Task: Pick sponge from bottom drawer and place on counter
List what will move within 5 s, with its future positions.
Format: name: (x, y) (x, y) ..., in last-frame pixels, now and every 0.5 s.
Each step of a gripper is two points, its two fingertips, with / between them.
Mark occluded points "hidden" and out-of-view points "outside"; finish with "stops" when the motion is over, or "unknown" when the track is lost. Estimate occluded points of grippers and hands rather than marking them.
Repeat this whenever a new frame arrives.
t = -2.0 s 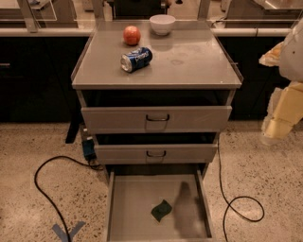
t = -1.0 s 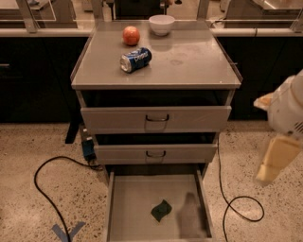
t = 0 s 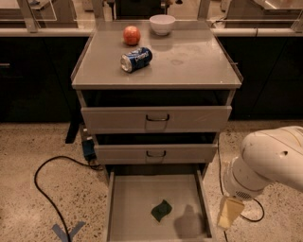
robot gripper with yellow fingers: (222, 228)/(225, 165) (217, 226)/(222, 164) (200, 220)/(208, 164) (185, 216)/(195, 167) (182, 216)/(190, 169) (182, 217)/(184, 172) (184, 220)/(177, 177) (180, 223)/(173, 180) (174, 232)/(169, 189) (169, 230)/(168, 189) (166, 229)/(166, 190)

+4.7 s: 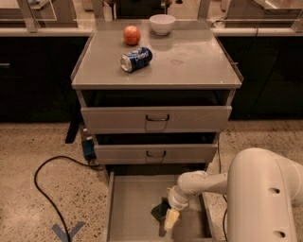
green and yellow sponge: (161, 211) (161, 211) (161, 211) (161, 211) (161, 211) (161, 211) (161, 212) (160, 215) (161, 216) (164, 211) (169, 199)
robot gripper with yellow fingers: (167, 230)/(168, 190) (166, 229)/(165, 190) (164, 227)/(161, 189) (162, 224)/(156, 189) (162, 227)/(156, 192) (162, 231)/(157, 196) (161, 229)/(156, 201) (159, 225)/(156, 206) (159, 225)/(156, 207) (161, 220)/(160, 202) (166, 207)/(166, 189)

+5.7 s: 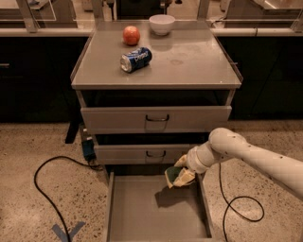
green and yellow sponge: (179, 177) (181, 172) (185, 156) (188, 135) (186, 114) (187, 105) (184, 86) (176, 67) (173, 53) (177, 38) (180, 38)
robot gripper with yellow fingers: (175, 185)/(174, 167) (176, 181)/(176, 163) (181, 165)/(179, 146) (184, 144)/(182, 124) (182, 123)/(180, 102) (183, 115)/(181, 93) (179, 96)/(177, 73) (173, 77)/(169, 54) (168, 63)/(165, 43) (172, 49)/(170, 28) (174, 48)/(173, 29)

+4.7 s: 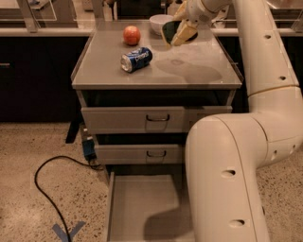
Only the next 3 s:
green and yellow sponge: (179, 33) (181, 40) (183, 47) (184, 54) (183, 59) (182, 65) (182, 66)
robot gripper with yellow fingers: (173, 44)/(171, 24) (174, 50)/(174, 32) (175, 56)/(176, 40) (175, 61)/(177, 47) (173, 66)/(177, 52) (172, 71)/(176, 58) (171, 72)/(179, 55)

